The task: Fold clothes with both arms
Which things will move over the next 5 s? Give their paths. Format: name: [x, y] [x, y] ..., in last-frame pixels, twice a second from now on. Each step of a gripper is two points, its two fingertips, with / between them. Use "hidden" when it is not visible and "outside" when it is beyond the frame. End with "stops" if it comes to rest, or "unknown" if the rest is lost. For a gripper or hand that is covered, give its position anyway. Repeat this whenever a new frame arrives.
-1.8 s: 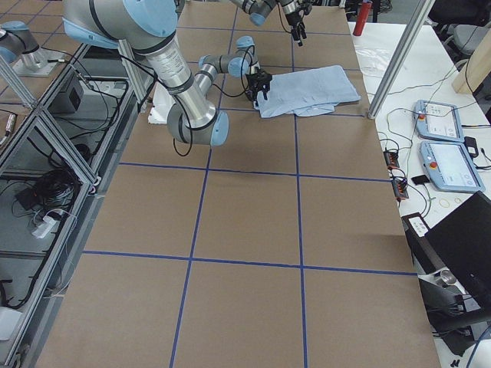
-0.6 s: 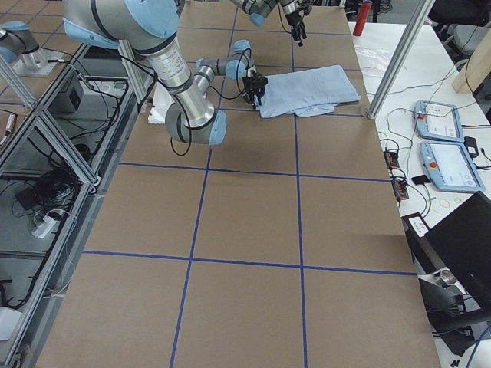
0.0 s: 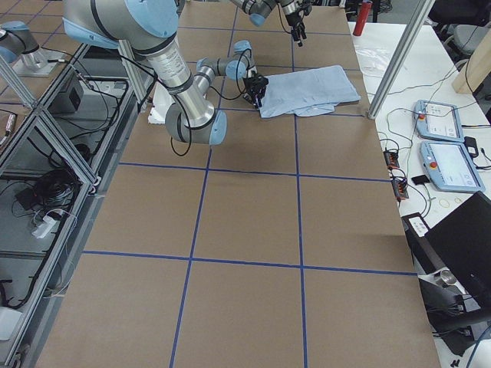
light blue shirt: [305, 92] [305, 92] [305, 92] [305, 92] [305, 92] [305, 92] [305, 92] [305, 92] [300, 93] [292, 94] [286, 96]
robot's left gripper: [305, 40]/[301, 47] [304, 40]/[301, 47] [290, 47]/[288, 51] [264, 61]/[265, 64] [254, 75]/[257, 77] [254, 81]/[257, 83] [254, 80]/[256, 83] [253, 81]/[255, 84] [254, 82]/[254, 82] [248, 76]/[248, 76] [226, 69]/[226, 69]
robot's right gripper: [261, 106]/[257, 108] [261, 107]/[261, 107] [263, 105]/[263, 105] [263, 103]/[263, 103] [263, 102]/[263, 102] [264, 103]/[264, 103] [264, 103]/[264, 103] [264, 103]/[264, 103] [263, 103]/[263, 103] [255, 100]/[255, 100] [235, 88]/[235, 88]

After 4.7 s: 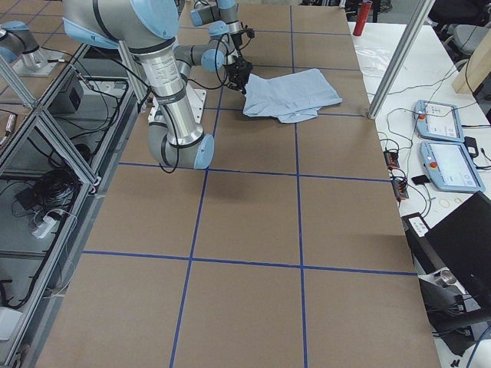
robot's left gripper: [241, 73]/[241, 73] [222, 68]/[222, 68] [237, 65]/[237, 65] [272, 60]/[272, 60] [296, 62]/[296, 62] [303, 69]/[303, 69] [309, 67]/[309, 67] [311, 57]/[311, 63] [305, 47]/[302, 54] stops
robot's right gripper: [245, 94]/[245, 94] [233, 87]/[233, 87] [251, 85]/[251, 85] [280, 81]/[280, 81] [301, 83]/[301, 83] [309, 86]/[309, 86] [314, 87]/[314, 87] [322, 76]/[318, 85] [316, 80]/[310, 92] [294, 95]/[288, 106] [286, 100]/[279, 110]

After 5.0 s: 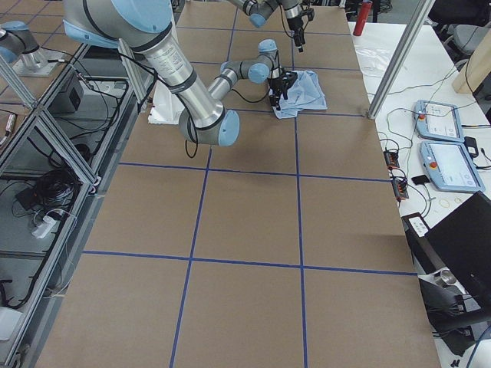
robot's left gripper: [303, 45]/[301, 53] [303, 46]/[301, 53] [303, 46]/[301, 53] [303, 46]/[301, 53] [303, 46]/[301, 53] [297, 41]/[294, 48] [293, 13]/[286, 21] outside/[278, 3] outside outside outside
robot's right gripper: [286, 100]/[279, 110] [284, 109]/[283, 111] [293, 113]/[293, 113] [297, 109]/[297, 110] [303, 99]/[299, 108] [313, 95]/[309, 107] [320, 122]/[320, 136] [315, 170]/[319, 189] [293, 201]/[295, 223] [276, 213]/[276, 237] [262, 234]/[260, 261]

